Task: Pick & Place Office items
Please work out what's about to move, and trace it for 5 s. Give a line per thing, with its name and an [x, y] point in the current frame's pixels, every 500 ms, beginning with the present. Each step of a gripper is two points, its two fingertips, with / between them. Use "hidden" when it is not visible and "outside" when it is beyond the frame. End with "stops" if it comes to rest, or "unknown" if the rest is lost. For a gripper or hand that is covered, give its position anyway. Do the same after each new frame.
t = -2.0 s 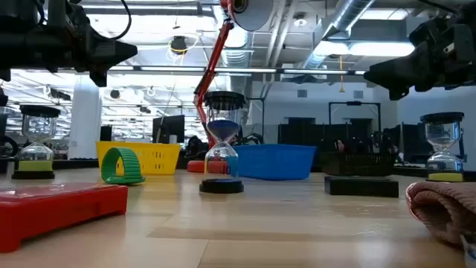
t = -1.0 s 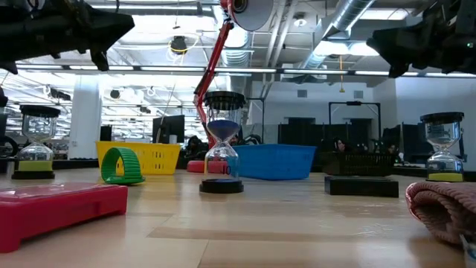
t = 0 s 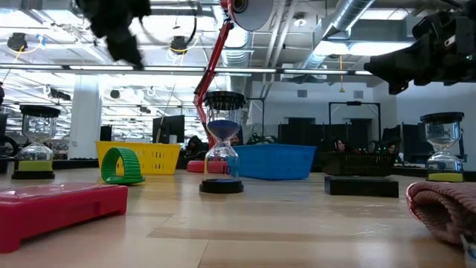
hourglass with yellow sand: [36, 142] [34, 142] [28, 142] [25, 142] [24, 142] [39, 130] [62, 121] [81, 130] [100, 140] [111, 145] [112, 146]
yellow plastic basket: [138, 158] [138, 158] [138, 158] [138, 158] [138, 158] [138, 158] [136, 158] [132, 157] [128, 157] stops
robot's left gripper: [141, 72]/[138, 62] [84, 101]/[79, 89] [50, 130]/[42, 124] [41, 136]/[33, 131] [30, 135]/[21, 132] [37, 129]/[32, 125] [83, 98]/[83, 90] [124, 111]/[127, 109] [118, 124]/[127, 123] [108, 133]/[121, 135] [110, 122]/[124, 124]

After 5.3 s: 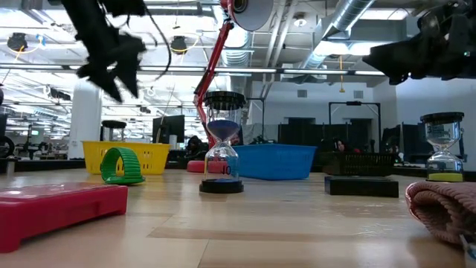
green wristwatch: [122, 166] [122, 166] [122, 166] [124, 166] [127, 165] [122, 160] [213, 64] [232, 101] [241, 116] [251, 129] hidden
robot's left gripper: [126, 100]/[140, 96] [173, 55]/[178, 41] [168, 85]/[146, 71] [133, 149]/[103, 160] [140, 158]/[121, 169] [149, 156]/[148, 157] [222, 54]/[223, 54] [244, 102]/[245, 102] [257, 125]/[257, 126] [255, 126]/[259, 127] [253, 126]/[261, 127]
robot's right gripper: [368, 53]/[362, 59] [365, 64]/[358, 72] [369, 70]/[361, 78] [381, 73]/[369, 82] [387, 89]/[374, 97] stops

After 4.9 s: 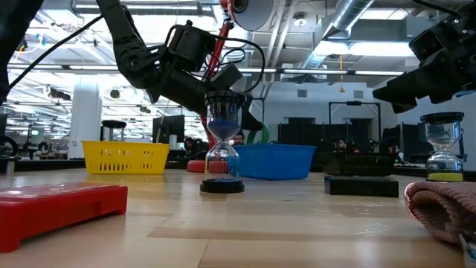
flat black box: [361, 186] [361, 186] [361, 186] [361, 186] [361, 186] [361, 186] [361, 186] [361, 186] [361, 184] [361, 153] [365, 105]
robot's left gripper: [253, 126]/[261, 127] [253, 126]/[261, 127] [260, 108]/[262, 108] [236, 33]/[237, 32] [222, 16]/[222, 15] stops
robot's right gripper: [386, 89]/[374, 97] [386, 90]/[374, 97] [386, 89]/[374, 97] [378, 21]/[366, 33] [350, 3]/[336, 21] [319, 64]/[308, 80] [367, 160]/[348, 160] [388, 201]/[366, 194] [381, 199]/[368, 194] [386, 148]/[376, 150] [367, 98]/[368, 99]

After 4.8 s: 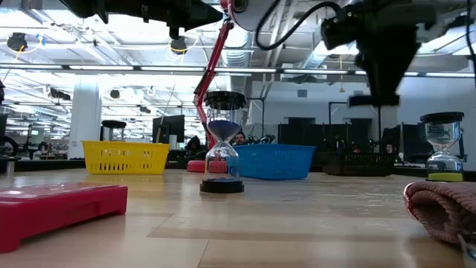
flat black box: [373, 100] [356, 110] [344, 151] hidden hidden hidden hidden hidden hidden hidden hidden
robot's left gripper: [222, 16]/[222, 16] [222, 16]/[222, 15] [222, 16]/[222, 15] [222, 16]/[222, 16] [222, 16]/[222, 15] [222, 16]/[222, 16] [222, 16]/[222, 15] [225, 12]/[225, 10] [225, 6]/outside [221, 11]/[215, 1] outside
robot's right gripper: [380, 104]/[376, 105] [360, 115]/[365, 115] [342, 150]/[352, 151] [337, 167]/[348, 169] [334, 169]/[350, 171] [335, 144]/[350, 147] [346, 95]/[358, 100] [381, 74]/[392, 83] [399, 75]/[405, 91] [382, 67]/[371, 79] [367, 63]/[353, 75]

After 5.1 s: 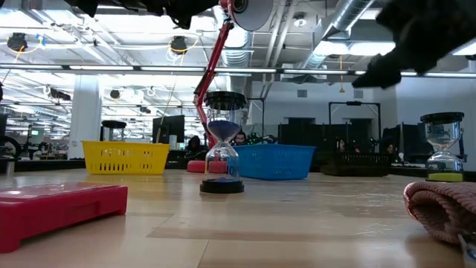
hourglass with blue sand: [222, 142] [222, 142] [222, 142] [222, 142] [222, 142] [222, 142] [221, 142] [222, 142] [223, 142] [224, 121] [188, 82]
robot's left gripper: outside outside outside outside [232, 5]/outside [248, 59]/[229, 41] [249, 105]/[232, 89] [248, 109]/[233, 95] [244, 116]/[229, 104] [244, 103]/[234, 91] [198, 58]/[197, 50]
robot's right gripper: [367, 77]/[354, 88] [353, 90]/[346, 100] [351, 91]/[345, 100] [351, 91]/[345, 100] [351, 90]/[345, 100] [350, 90]/[344, 100] [346, 94]/[341, 101] stops

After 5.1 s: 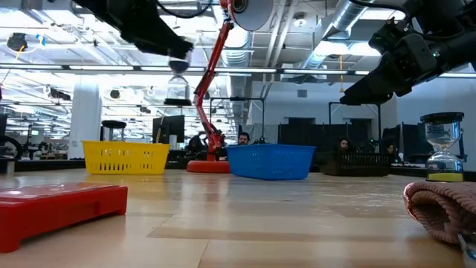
hourglass with blue sand: [178, 74] [158, 99] [138, 125] [132, 138] [135, 144] stops
robot's left gripper: [187, 56]/[187, 50] [152, 89]/[158, 89] [141, 107]/[149, 107] [131, 123]/[142, 121] [132, 123]/[144, 120] [142, 99]/[151, 96] [152, 81]/[158, 72] [171, 73]/[171, 62] [225, 19]/[222, 1] outside outside
robot's right gripper: [344, 95]/[340, 101] [344, 95]/[340, 101] [344, 95]/[340, 101] [344, 95]/[340, 101] [344, 95]/[340, 101] [344, 95]/[340, 101] [344, 94]/[340, 101] [344, 94]/[340, 101] [344, 93]/[340, 100] [334, 65]/[329, 64] [332, 61]/[328, 68]

